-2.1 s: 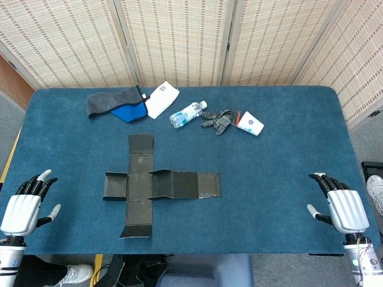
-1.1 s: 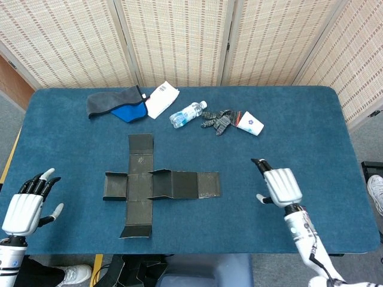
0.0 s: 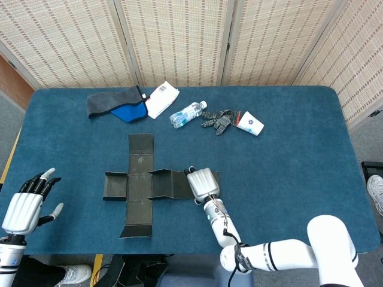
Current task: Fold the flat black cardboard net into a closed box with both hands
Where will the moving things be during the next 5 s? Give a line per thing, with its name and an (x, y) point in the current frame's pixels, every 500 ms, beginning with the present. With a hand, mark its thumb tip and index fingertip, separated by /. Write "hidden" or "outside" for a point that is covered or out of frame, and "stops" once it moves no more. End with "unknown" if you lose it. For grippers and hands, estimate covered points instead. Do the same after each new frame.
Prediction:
black cardboard box net: (153, 185) (153, 185) (153, 185) (152, 186) (152, 186) (154, 184) (158, 181) (165, 178) (172, 174) (175, 175) (177, 176)
left robot hand: (62, 203)/(60, 178) (64, 203)/(63, 178) (61, 204)/(59, 179) (58, 205)/(57, 179) (57, 205)/(55, 180) (62, 201)/(62, 177) (75, 195)/(76, 173) (104, 186)/(109, 167) (115, 185)/(122, 168) (112, 189)/(122, 169) (119, 190)/(135, 162)
right robot hand: (196, 200)/(185, 171) (186, 202)/(175, 169) (185, 200)/(175, 168) (184, 200)/(174, 168) (183, 200)/(173, 168) (184, 198)/(175, 166) (188, 194)/(178, 163) (195, 190)/(185, 160) (202, 185)/(191, 156) (205, 185)/(194, 156) (207, 187)/(196, 157)

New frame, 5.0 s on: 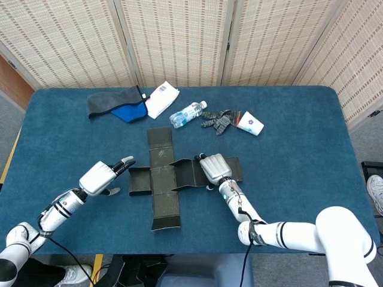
black cardboard box net: (177, 176) (177, 176) (177, 177) (177, 177) (175, 176) (170, 179) (165, 180) stops
left robot hand: (119, 190)/(135, 162) (122, 188)/(139, 161) (123, 185)/(140, 158) (126, 187)/(142, 159) (132, 193)/(150, 158) (135, 195)/(148, 160) (135, 196)/(143, 161) (133, 195)/(139, 160) (134, 194)/(137, 160) (137, 194)/(140, 160) (141, 198)/(146, 164)
right robot hand: (207, 187)/(196, 157) (207, 188)/(196, 158) (208, 188)/(196, 158) (207, 188)/(196, 158) (202, 187)/(190, 158) (195, 185)/(178, 158) (189, 182)/(167, 158) (189, 182)/(166, 159) (189, 183)/(165, 161) (189, 183)/(163, 163) (181, 181)/(155, 165)

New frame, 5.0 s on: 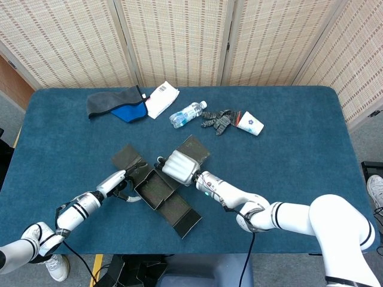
black cardboard box net: (164, 181) (163, 182) (163, 183) (162, 183) (161, 184) (158, 182) (151, 174) (143, 161) (143, 156) (146, 152) (149, 156)
left robot hand: (141, 198)/(146, 164) (146, 201)/(152, 167) (148, 203)/(151, 169) (148, 204)/(150, 172) (149, 204)/(148, 175) (146, 202)/(144, 174) (138, 195)/(134, 167) (128, 183)/(123, 157) (129, 177)/(124, 151) (134, 173)/(128, 148) (137, 178)/(133, 152)
right robot hand: (181, 181)/(156, 165) (180, 181)/(154, 164) (178, 180)/(153, 164) (176, 179)/(152, 164) (176, 179)/(149, 163) (179, 178)/(149, 155) (191, 179)/(165, 149) (206, 182)/(186, 148) (199, 178)/(183, 145) (195, 177)/(179, 143) (190, 177)/(171, 140)

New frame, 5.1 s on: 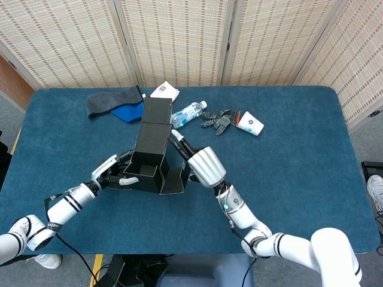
black cardboard box net: (150, 157) (152, 162) (153, 166) (154, 170) (154, 173) stops
left robot hand: (138, 179)/(134, 152) (141, 187)/(138, 158) (144, 191)/(141, 162) (148, 195)/(144, 166) (150, 199)/(145, 169) (148, 203)/(144, 173) (150, 204)/(145, 172) (151, 204)/(146, 171) (151, 203)/(146, 171) stops
right robot hand: (189, 176)/(169, 139) (176, 175)/(154, 144) (174, 183)/(152, 159) (176, 192)/(153, 173) (177, 197)/(154, 180) (177, 200)/(153, 184) (177, 201)/(152, 185) (177, 200)/(153, 185) (175, 199)/(152, 184) (172, 200)/(147, 184) (169, 201)/(143, 182)

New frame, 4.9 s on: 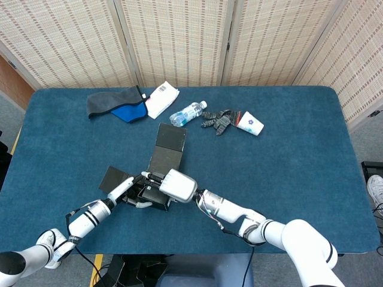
left robot hand: (152, 203)/(146, 174) (150, 205)/(144, 175) (150, 206)/(146, 174) (150, 206)/(147, 173) (150, 204)/(151, 173) (150, 203)/(153, 172) (148, 204)/(150, 169) (142, 203)/(142, 167) (138, 200)/(136, 163) (136, 196)/(134, 159) (136, 193)/(132, 157)
right robot hand: (169, 200)/(142, 181) (168, 202)/(146, 186) (171, 200)/(153, 188) (172, 200)/(158, 191) (172, 202)/(160, 194) (174, 200)/(161, 191) (186, 194)/(158, 170) (194, 207)/(183, 170) (187, 217)/(187, 177) (174, 214)/(180, 177) (168, 209)/(176, 172)

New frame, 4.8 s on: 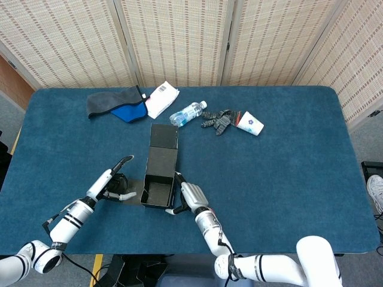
black cardboard box net: (153, 174) (150, 172) (150, 172) (149, 171) (151, 163) (165, 144) (164, 145) (158, 155) (156, 160) stops
left robot hand: (136, 194)/(133, 157) (135, 193)/(132, 156) (129, 196)/(126, 159) (126, 194)/(122, 157) (122, 189)/(116, 152) (104, 173)/(90, 138) (113, 174)/(98, 137) (118, 180)/(111, 139) (122, 182)/(114, 142) (128, 182)/(122, 149) (132, 186)/(134, 160)
right robot hand: (166, 210)/(175, 175) (171, 206)/(178, 169) (172, 206)/(176, 170) (172, 204)/(175, 171) (171, 198)/(177, 167) (178, 182)/(193, 154) (178, 181)/(192, 157) (171, 192)/(182, 163) (169, 198)/(178, 167) (169, 200)/(177, 169) (170, 200)/(177, 169)

